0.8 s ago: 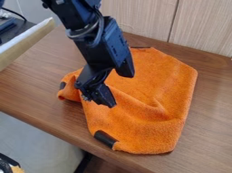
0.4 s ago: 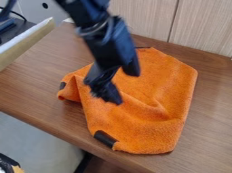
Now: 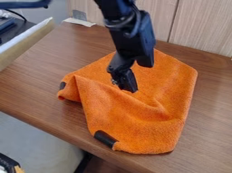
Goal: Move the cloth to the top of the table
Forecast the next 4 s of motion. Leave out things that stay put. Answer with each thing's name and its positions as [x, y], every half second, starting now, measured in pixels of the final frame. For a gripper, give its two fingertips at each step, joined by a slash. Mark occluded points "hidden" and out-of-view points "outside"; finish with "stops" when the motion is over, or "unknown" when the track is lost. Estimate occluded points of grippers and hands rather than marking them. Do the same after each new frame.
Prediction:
orange cloth: [135, 99] [135, 100] [134, 100] [132, 95] [123, 77] [118, 67] [115, 68] [114, 69] [114, 70]
black robot gripper: [135, 91]/[150, 66] [131, 100]/[145, 78] [127, 109]/[140, 90] [125, 102]/[137, 84] [112, 81]/[121, 66] [108, 69]/[116, 54] [105, 69]/[114, 53] [106, 60]/[116, 45] [100, 37]/[112, 22]

